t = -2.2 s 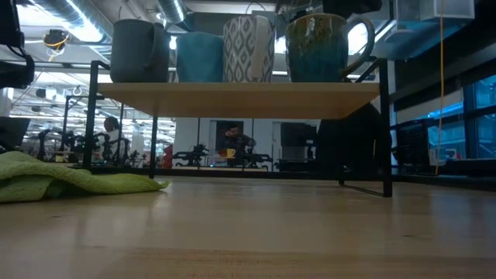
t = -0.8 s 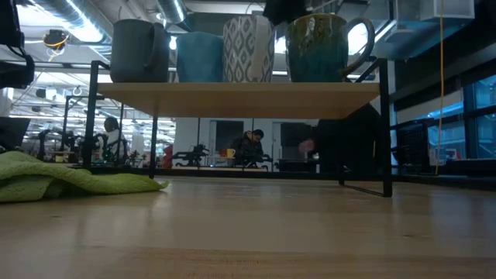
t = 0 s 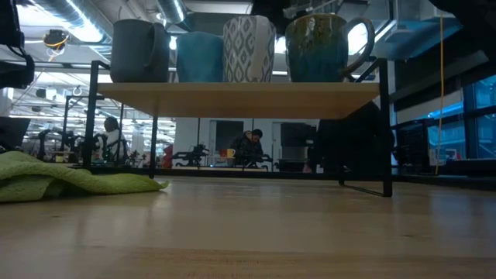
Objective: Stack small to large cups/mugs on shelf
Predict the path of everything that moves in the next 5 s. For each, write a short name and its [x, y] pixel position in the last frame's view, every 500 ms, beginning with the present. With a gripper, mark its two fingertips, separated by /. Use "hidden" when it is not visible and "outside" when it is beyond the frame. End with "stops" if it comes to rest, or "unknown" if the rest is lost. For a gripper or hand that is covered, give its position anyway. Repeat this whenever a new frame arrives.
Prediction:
robot's right gripper: [248, 29]/[250, 32] [258, 31]/[259, 35] [260, 28]/[262, 32] [259, 26]/[261, 30] [255, 29]/[256, 33] [256, 31]/[257, 35] [256, 38]/[258, 42] [261, 43]/[262, 46] [252, 27]/[253, 32] [258, 29]/[260, 32] [263, 30]/[266, 37]

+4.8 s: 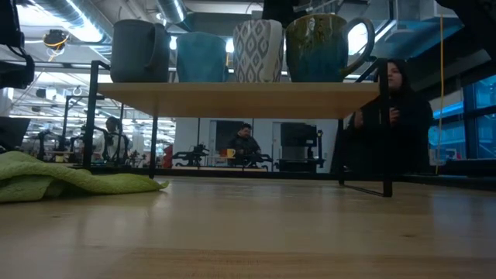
robot's right gripper: [262, 31]/[263, 35] [263, 30]/[268, 39] [263, 38]/[268, 47] [260, 41]/[265, 49] [261, 46]/[265, 51] [263, 49]/[264, 51] [260, 49]/[262, 51] [261, 45]/[264, 51] [276, 43]/[280, 47] [289, 42]/[295, 44] [310, 25]/[318, 31]

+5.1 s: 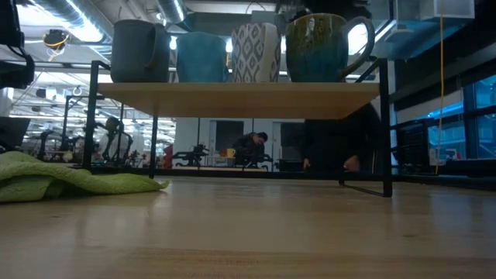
robot's right gripper: [322, 33]/[331, 39] [340, 32]/[349, 37] [338, 36]/[347, 41] [339, 31]/[348, 38] [338, 35]/[347, 41] [339, 31]/[348, 38] [331, 20]/[340, 27] [339, 32]/[348, 38] [328, 32]/[338, 40] [331, 29]/[343, 36] [344, 33]/[356, 38]

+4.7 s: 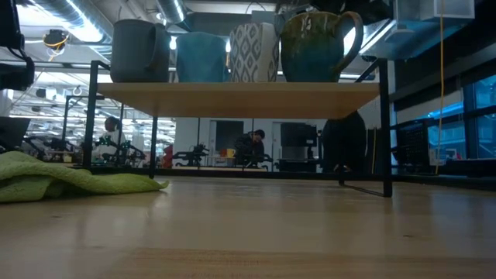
robot's right gripper: [326, 28]/[338, 35] [342, 32]/[354, 37] [336, 27]/[347, 33] [315, 2]/[325, 12] outside/[249, 4] [221, 7]/[227, 19] [222, 4]/[228, 15] [227, 14]/[233, 24] outside/[224, 11] outside outside

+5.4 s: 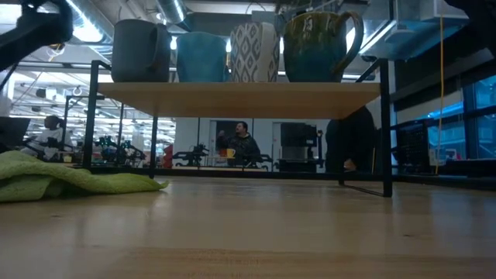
robot's left gripper: outside outside outside outside [142, 14]/[141, 13] [138, 29]/[138, 28] [140, 40]/[139, 40] [141, 40]/[139, 36] [139, 45]/[137, 41] [141, 54]/[139, 51] [149, 57]/[148, 57]

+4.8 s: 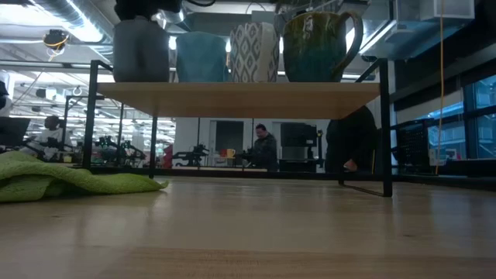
dark gray mug: [141, 52] [143, 53] [153, 53] [146, 57] [149, 59] stops
robot's left gripper: [146, 56]/[145, 54] [149, 58]/[149, 57] [159, 47]/[158, 46] [155, 57]/[154, 57] [158, 59]/[158, 59] [160, 60]/[159, 58] [171, 40]/[170, 37] outside outside outside outside
robot's right gripper: outside outside outside/[269, 5] outside/[266, 5] [261, 2]/[268, 7] [260, 2]/[267, 7] [261, 3]/[268, 8] outside outside outside outside

